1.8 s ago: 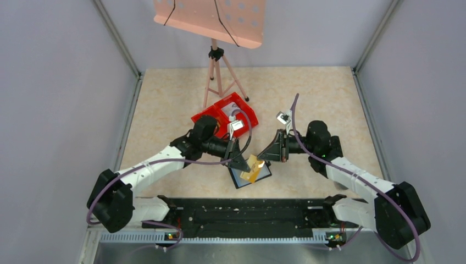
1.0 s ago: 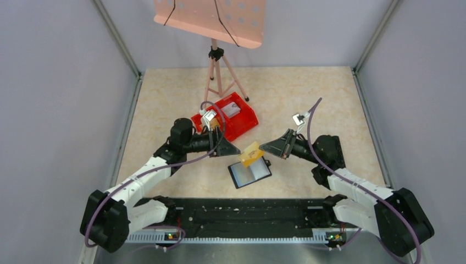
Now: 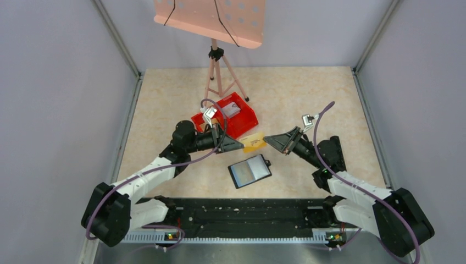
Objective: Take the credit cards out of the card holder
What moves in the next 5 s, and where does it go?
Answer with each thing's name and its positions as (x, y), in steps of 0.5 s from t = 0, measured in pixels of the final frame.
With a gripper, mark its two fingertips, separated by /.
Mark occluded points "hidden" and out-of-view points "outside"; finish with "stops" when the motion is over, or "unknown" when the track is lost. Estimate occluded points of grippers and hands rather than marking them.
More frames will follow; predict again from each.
gold credit card: (253, 142) (220, 123) (202, 119) (202, 120) (204, 122) (206, 122) stops
robot's left gripper: (243, 144)/(243, 144) (214, 127)/(214, 127) (196, 121)/(196, 121) (199, 122)/(199, 122) (201, 124)/(201, 124) (202, 122)/(202, 122) (202, 121)/(202, 121) (202, 121)/(202, 121) (201, 121)/(203, 120) (200, 120)/(203, 117) (199, 114)/(203, 111)
robot's right gripper: (264, 137)/(264, 137) (265, 141)/(270, 142) (265, 145)/(272, 146) (266, 147)/(273, 148) (266, 148)/(274, 149) (266, 147)/(273, 148) (265, 147)/(273, 148) (265, 146)/(273, 147) (265, 146)/(273, 147) (265, 147)/(274, 149) (261, 150)/(268, 152)

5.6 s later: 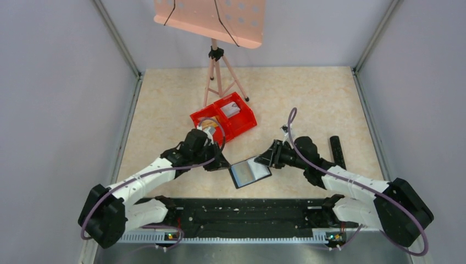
robot's left gripper: (228, 166)/(230, 166) (236, 171)/(236, 171) (239, 171)/(239, 171) (231, 165)/(232, 165) (202, 146)/(204, 145) (196, 150)/(199, 149) (203, 156)/(205, 155) (213, 164)/(215, 163) (215, 163)/(217, 163) (221, 164)/(222, 164) (230, 168)/(231, 168)
robot's right gripper: (254, 160)/(257, 160) (251, 170)/(253, 170) (246, 172)/(249, 172) (241, 169)/(249, 167) (235, 170)/(250, 164) (239, 172)/(251, 167) (240, 171)/(248, 168) (242, 170)/(250, 166) (255, 164)/(264, 162) (249, 162)/(254, 161) (248, 166)/(251, 165)

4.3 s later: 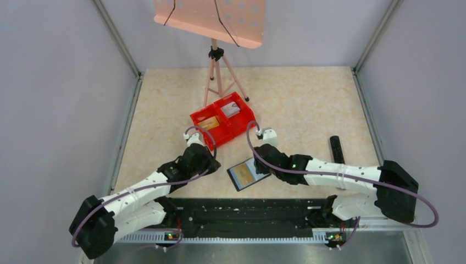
gold credit card: (243, 175) (244, 175) (244, 175) (245, 174) (246, 174) (246, 174) (246, 174) (246, 174) (249, 173) (251, 172) (253, 171)
robot's left gripper: (218, 165)/(219, 164) (227, 167)/(229, 166) (232, 172)/(233, 171) stops
robot's right gripper: (255, 163)/(262, 161) (249, 166)/(253, 165) (246, 169)/(249, 168) (247, 172)/(250, 171) (249, 172)/(249, 172) (251, 171)/(251, 171) (251, 171)/(251, 171) (251, 171)/(251, 171) (255, 171)/(255, 171) (258, 169)/(258, 169) (260, 166)/(260, 166)

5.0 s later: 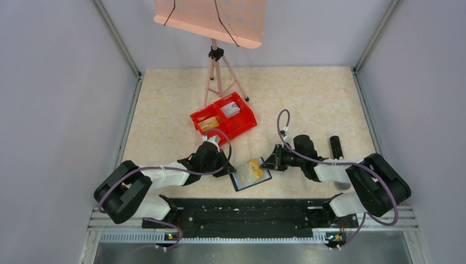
gold credit card: (253, 171) (253, 171) (253, 171) (253, 171) (255, 169) (257, 162) (260, 156) (261, 152) stops
robot's left gripper: (234, 171)/(235, 170) (236, 169)/(238, 168) (244, 172)/(245, 171) (245, 172)/(246, 171) (244, 172)/(246, 171) (247, 162)/(253, 160) (256, 159)/(260, 157) (251, 160)/(255, 158) (247, 154)/(251, 152) (254, 158)/(258, 157) (258, 161)/(258, 161)
robot's right gripper: (260, 166)/(260, 166) (259, 166)/(259, 166) (259, 167)/(259, 167) (256, 168)/(257, 168) (261, 164)/(261, 164) (266, 152)/(266, 152) (267, 151)/(267, 151) (268, 150)/(268, 150) (269, 148)/(269, 148) (269, 147)/(269, 147) (267, 151)/(268, 151)

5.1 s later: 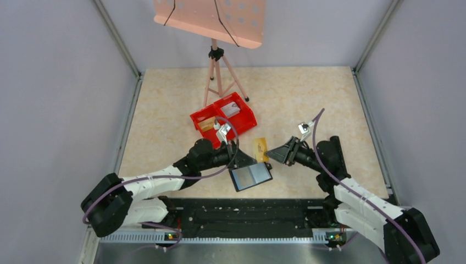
gold credit card: (261, 150) (260, 165) (262, 166) (264, 151) (267, 145) (255, 137) (227, 125) (210, 120) (208, 120) stops
robot's left gripper: (257, 161)/(257, 161) (253, 176)/(253, 176) (251, 175)/(253, 176) (249, 153)/(254, 153) (257, 148)/(257, 148) (249, 141)/(249, 141) (224, 125)/(224, 125) (200, 121)/(200, 121) (201, 121)/(201, 121) stops
robot's right gripper: (265, 152)/(267, 152) (263, 159)/(265, 156) (263, 159)/(263, 159) (269, 143)/(269, 143) (274, 140)/(274, 140) (275, 143)/(275, 144) (274, 148)/(278, 150) stops

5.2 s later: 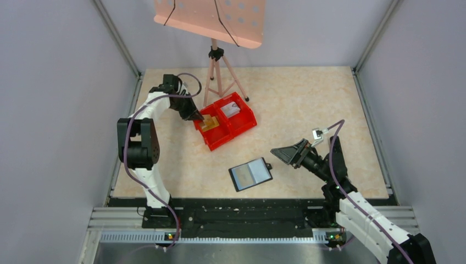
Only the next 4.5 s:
robot's left gripper: (203, 119)/(203, 119) (201, 120)/(202, 119) (200, 116)/(202, 115) (202, 112)/(204, 110) (224, 143)/(226, 142) (204, 143)/(221, 143) (179, 143)/(200, 142) (176, 144)/(198, 143) (177, 145)/(198, 144) (180, 146)/(200, 145)
robot's right gripper: (271, 150)/(276, 152) (272, 149)/(277, 152) (272, 149)/(277, 152) (271, 150)/(279, 154) (265, 160)/(273, 163) (249, 170)/(264, 169) (235, 175)/(253, 170) (238, 176)/(252, 171) (237, 177)/(252, 172) (238, 177)/(249, 173)

